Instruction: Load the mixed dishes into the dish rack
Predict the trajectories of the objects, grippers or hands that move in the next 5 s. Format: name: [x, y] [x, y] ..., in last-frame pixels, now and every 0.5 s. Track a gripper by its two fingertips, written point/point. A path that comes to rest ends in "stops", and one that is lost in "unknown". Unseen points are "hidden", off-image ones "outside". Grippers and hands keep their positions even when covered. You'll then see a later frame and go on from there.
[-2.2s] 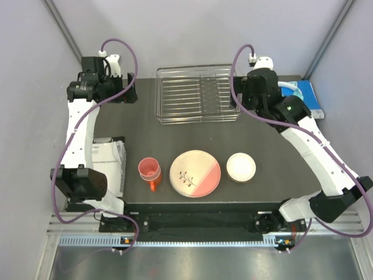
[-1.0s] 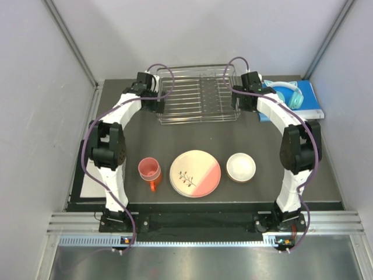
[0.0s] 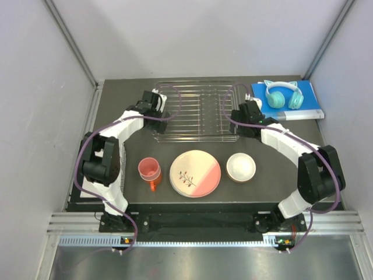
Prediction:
orange bowl with white interior: [241, 167] [241, 167] [241, 167] [241, 167] [240, 167] [238, 164] [235, 160] hidden hidden [234, 95] [231, 97]
robot's left gripper: [145, 125]/[162, 131] [147, 113]/[164, 120] [134, 112]/[154, 119] [133, 118]/[153, 125] [133, 120]/[152, 127] [131, 121]/[151, 129] [132, 122]/[151, 129] [132, 123]/[151, 130] [130, 126]/[150, 134] [130, 130]/[149, 138] [128, 129]/[148, 137]
robot's right gripper: [232, 131]/[250, 134] [238, 133]/[259, 136] [245, 158]/[262, 160] [245, 161]/[258, 163] [249, 163]/[254, 163] [250, 164]/[250, 164] [250, 155]/[250, 155] [252, 127]/[252, 127] [246, 99]/[246, 99] [236, 90]/[236, 90] [230, 92]/[230, 92]

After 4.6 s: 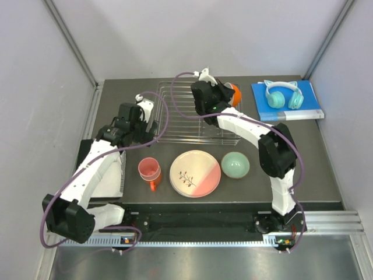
orange bowl with white interior: [233, 94] [231, 97] [230, 102] stops
pale green bowl: [235, 165] [235, 165] [235, 165] [235, 165] [235, 165] [235, 165] [233, 164] [243, 153] hidden [231, 127] [230, 128]
robot's right gripper: [233, 91]/[233, 91] [231, 93]/[231, 92] [227, 96]/[232, 93] [236, 105]/[257, 103] [241, 171]/[259, 177] [238, 170]/[251, 178] [241, 173]/[246, 176] [255, 163]/[256, 164] [262, 121]/[263, 121] [247, 120]/[248, 120] [239, 122]/[240, 122]

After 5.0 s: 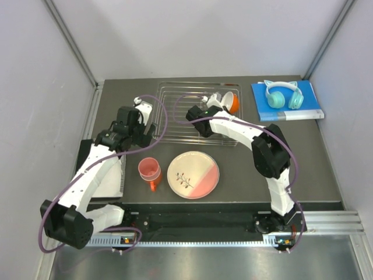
wire dish rack: [198, 114] [199, 114] [199, 115] [201, 116] [203, 116] stops
pale green bowl: [230, 128] [231, 129] [232, 130] [234, 130] [237, 129] stops
robot's left gripper: [126, 131]/[146, 139] [125, 129]/[144, 137] [120, 123]/[138, 128] [131, 123]/[150, 128] [138, 129]/[156, 136] [128, 125]/[147, 132] [129, 127]/[148, 134] [128, 131]/[147, 139] [128, 132]/[147, 140] stops
robot's right gripper: [239, 123]/[240, 122] [235, 126]/[246, 121] [240, 125]/[256, 122] [233, 116]/[256, 115] [229, 149]/[248, 145] [215, 167]/[227, 165] [210, 173]/[219, 172] [207, 172]/[214, 171] [209, 172]/[216, 171] [208, 174]/[215, 173] [205, 175]/[211, 173]

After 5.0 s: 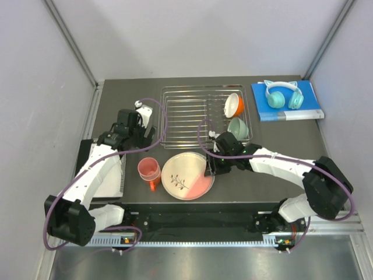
cream and pink plate with twig motif: [187, 176] [180, 179] [184, 179] [188, 178] [189, 175] [187, 170] [190, 170] [189, 170] [185, 166] [182, 164] [181, 169]
pink cup: [149, 169] [141, 170] stops
robot's left gripper: [128, 134]/[147, 142] [127, 134]/[147, 142] [145, 137]/[161, 146] [166, 144]/[177, 153] [176, 147]/[185, 156] [179, 149]/[187, 157] [184, 150]/[184, 151] [182, 151]/[182, 152] [177, 145]/[178, 147] stops
robot's right gripper: [205, 175]/[211, 174] [204, 174]/[204, 174] [205, 171]/[205, 171] [213, 168]/[213, 168] [208, 159]/[208, 159] [204, 152]/[204, 152] [208, 151]/[208, 151] [197, 146]/[208, 141] [198, 155]/[208, 146] [195, 154]/[203, 143] [192, 160]/[193, 158]

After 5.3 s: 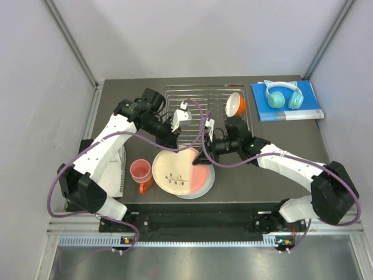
cream and pink plate with twig motif: [180, 171] [196, 141] [209, 111] hidden hidden [216, 119] [218, 118] [216, 120] [214, 122] hidden hidden
robot's left gripper: [178, 148]/[179, 150] [150, 99]/[165, 113] [133, 110]/[148, 114] [140, 115]/[154, 117] [146, 119]/[159, 120] [145, 120]/[159, 122] [146, 123]/[160, 124] [148, 123]/[161, 125] [148, 123]/[161, 126] [148, 126]/[162, 129] [152, 129]/[166, 133]
robot's right gripper: [193, 162]/[193, 161] [208, 133]/[209, 131] [223, 108]/[224, 106] [218, 106]/[219, 104] [217, 116]/[218, 114] [220, 119]/[221, 116] [225, 118]/[226, 116] [223, 122]/[224, 119] [216, 121]/[216, 119] [215, 116]/[215, 114] [216, 117]/[216, 115]

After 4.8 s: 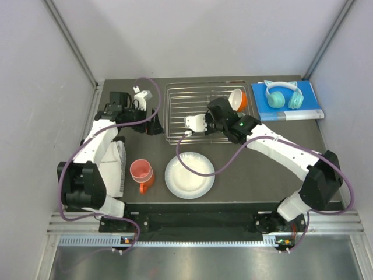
robot's left gripper: [151, 127]/[164, 131] [152, 132]/[166, 137] [146, 135]/[159, 142] [146, 136]/[159, 142] [146, 131]/[159, 138] [159, 144]/[169, 156] [160, 148]/[170, 159] [163, 155]/[170, 166] [166, 156]/[173, 166] [164, 131]/[174, 143] [153, 119]/[167, 126]
robot's right gripper: [215, 116]/[215, 114] [216, 117]/[216, 115] [219, 115]/[219, 112] [223, 118]/[225, 107] [221, 131]/[230, 109] [210, 166]/[226, 158] [210, 172]/[224, 175] [205, 170]/[215, 175] [205, 175]/[206, 176] [204, 171]/[204, 171] [210, 169]/[210, 169]

